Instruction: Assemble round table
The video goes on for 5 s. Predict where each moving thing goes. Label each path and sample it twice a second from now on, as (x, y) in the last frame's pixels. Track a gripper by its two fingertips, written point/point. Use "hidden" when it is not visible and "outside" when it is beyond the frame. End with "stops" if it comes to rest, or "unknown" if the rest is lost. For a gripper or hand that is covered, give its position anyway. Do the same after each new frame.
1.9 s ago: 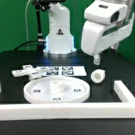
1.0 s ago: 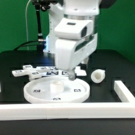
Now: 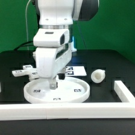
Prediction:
white round tabletop: (57, 90) (56, 90) (57, 90) (58, 90) (58, 90) (58, 90) (63, 91) (77, 93) (83, 94) stops
gripper: (54, 88)/(61, 80) (52, 90)/(59, 82) (53, 90)/(60, 82) (54, 87)/(60, 79) (53, 92)/(60, 83) (55, 90)/(59, 85) (59, 91)/(62, 85) (75, 94)/(77, 88) (82, 95)/(84, 89) (82, 97)/(84, 88) (78, 81)/(84, 74)

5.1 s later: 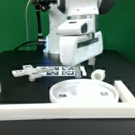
gripper: (79, 78)/(87, 72) (85, 77)/(96, 72) (79, 75)/(98, 71) (80, 74)/(101, 72) (81, 73)/(99, 74) (81, 73)/(98, 74) (80, 73)/(98, 73) (85, 71)/(103, 72) (86, 70)/(104, 72) (89, 75)/(107, 76) (90, 77)/(108, 78)

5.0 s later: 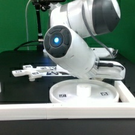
white cylindrical table leg: (98, 76) (95, 69) (92, 61) (91, 60) (89, 58) (86, 59) (82, 59) (79, 62) (86, 62) (87, 66) (83, 70)
gripper: (90, 77)/(108, 78) (93, 77)/(104, 78) (89, 68)/(101, 68) (86, 60)/(98, 60) (82, 60)/(95, 57) (79, 60)/(93, 57) (73, 54)/(88, 51) (71, 57)/(87, 55) (78, 57)/(93, 55) (80, 61)/(94, 59) (76, 65)/(90, 63)

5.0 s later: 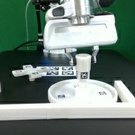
white cylindrical table leg: (83, 70) (83, 72) (83, 74) (84, 74) (85, 74) stops
gripper: (76, 65)/(90, 63) (75, 67)/(90, 65) (75, 70)/(89, 68) (74, 70)/(91, 68) (69, 63)/(92, 61) (72, 60)/(95, 57) (74, 64)/(96, 59) (75, 66)/(97, 62) (74, 69)/(95, 65) (80, 69)/(93, 67) (80, 69)/(93, 67)

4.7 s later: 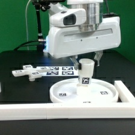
gripper: (80, 69)/(93, 67) (79, 69)/(93, 67) (77, 68)/(92, 68) (78, 67)/(90, 68) (83, 67)/(89, 69) (88, 68)/(89, 71) (85, 67)/(94, 71) (81, 68)/(98, 70) (74, 70)/(97, 67) (73, 72)/(96, 67) (79, 74)/(95, 67)

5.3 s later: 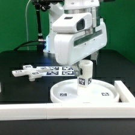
gripper: (80, 75)/(92, 67) (84, 76)/(86, 67) (88, 77)/(80, 69) (86, 76)/(80, 71) (84, 76)/(80, 71) (81, 76)/(85, 71) (79, 75)/(88, 72) (77, 74)/(91, 73) (77, 74)/(92, 74) (79, 73)/(91, 74) (85, 72)/(91, 76)

